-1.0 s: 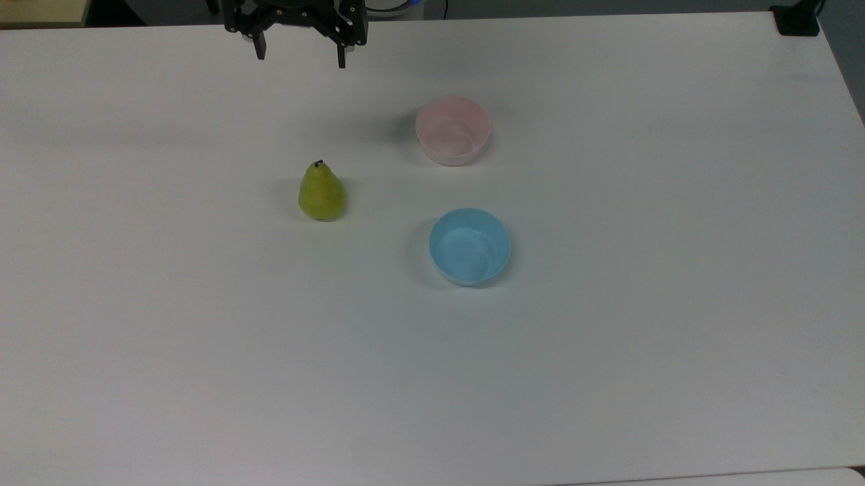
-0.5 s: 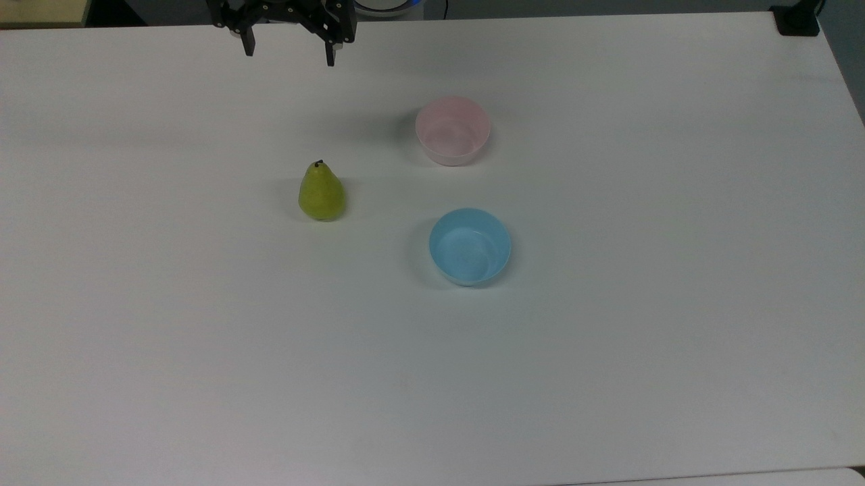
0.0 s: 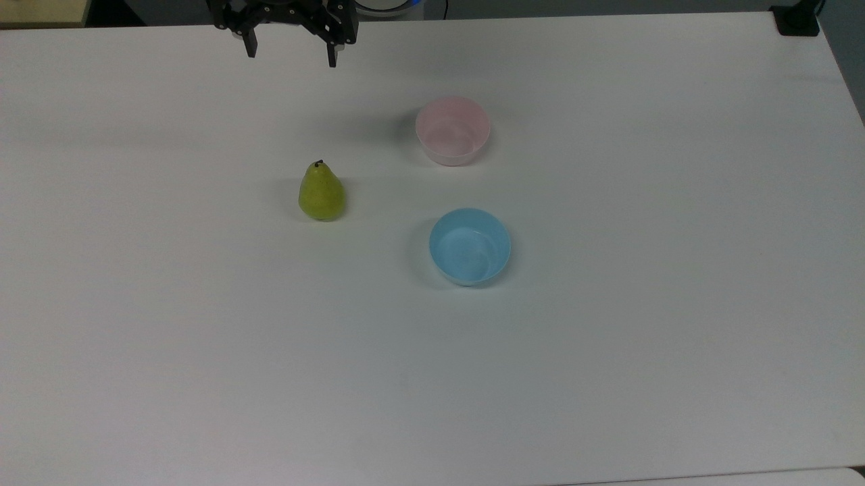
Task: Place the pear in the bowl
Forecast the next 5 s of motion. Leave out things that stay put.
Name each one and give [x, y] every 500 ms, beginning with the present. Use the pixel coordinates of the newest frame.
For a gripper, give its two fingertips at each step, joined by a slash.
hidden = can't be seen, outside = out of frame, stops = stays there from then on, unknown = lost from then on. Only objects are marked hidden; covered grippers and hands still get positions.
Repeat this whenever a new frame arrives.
green pear: [322, 193] [322, 193] [322, 193] [322, 193] [312, 186] [335, 142] [430, 114] [461, 123] stops
gripper: [257, 52]/[329, 61] [264, 85]/[332, 92] [275, 163]/[335, 168] [292, 190]/[347, 192] [296, 189]/[334, 191] [305, 138]/[348, 140] [408, 109]/[448, 104] [450, 125]/[484, 117] [447, 136]/[485, 127] [415, 120]/[472, 111] [294, 80]/[362, 83]

